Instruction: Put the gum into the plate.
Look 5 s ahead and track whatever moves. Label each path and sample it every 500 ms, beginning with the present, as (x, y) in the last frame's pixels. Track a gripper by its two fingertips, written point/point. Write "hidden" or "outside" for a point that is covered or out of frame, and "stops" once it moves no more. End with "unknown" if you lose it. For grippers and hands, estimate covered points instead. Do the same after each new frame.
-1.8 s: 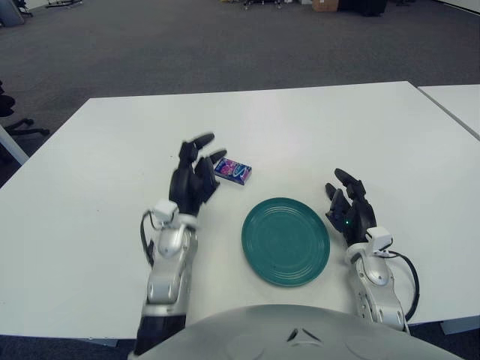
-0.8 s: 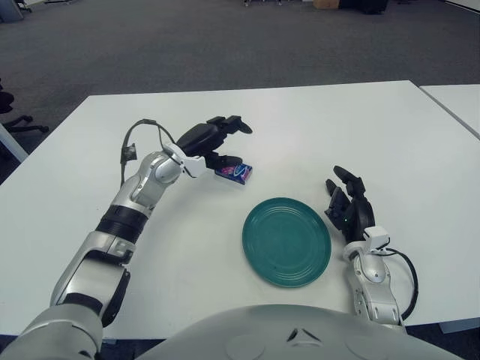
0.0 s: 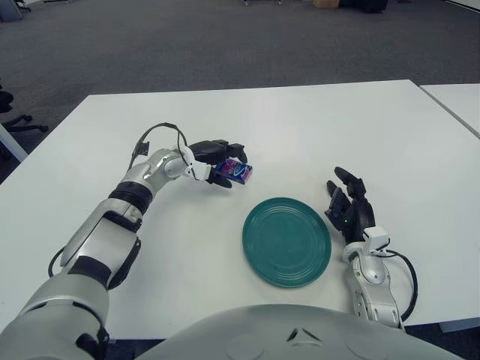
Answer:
blue and pink gum pack: (233, 171) (235, 169) (235, 165) (237, 162) (240, 158) stops
left gripper: (231, 186)/(246, 162) (231, 185)/(243, 164) (233, 184)/(243, 160) (235, 182)/(244, 158) (240, 178)/(246, 152) (248, 169)/(245, 145) (250, 168)/(245, 146) (251, 169)/(245, 148) (250, 170)/(246, 150) (246, 171)/(251, 154) (244, 167)/(252, 151)

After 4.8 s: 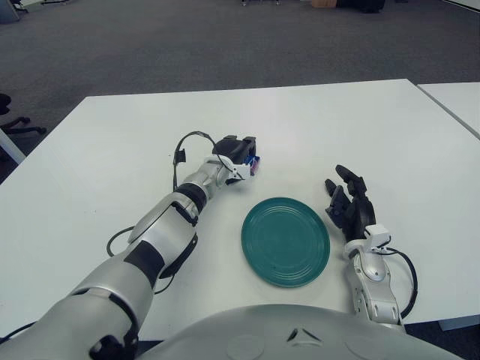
blue and pink gum pack: (243, 162) (241, 148) (257, 139) (266, 174) (272, 205) (275, 222) (279, 232) (284, 243) (287, 249) stops
left gripper: (245, 173)/(253, 157) (242, 160)/(252, 143) (255, 151)/(270, 131) (262, 186)/(284, 169) (263, 215)/(290, 205) (262, 228)/(296, 223) (264, 238)/(308, 219) (265, 248)/(321, 215) (270, 245)/(324, 200) (270, 202)/(292, 156) (222, 164)/(226, 147)

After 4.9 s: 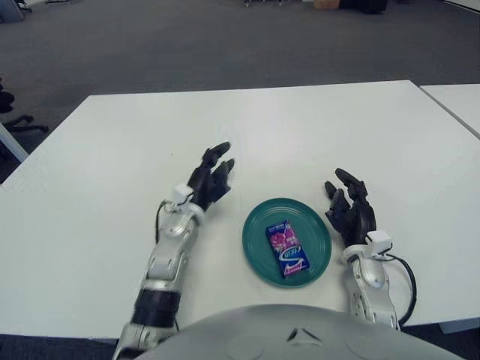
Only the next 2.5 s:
left gripper: (225, 162)/(229, 145) (209, 171)/(217, 158) (200, 183)/(210, 171) (204, 194)/(213, 179) (210, 195)/(217, 177) (210, 191)/(217, 173)

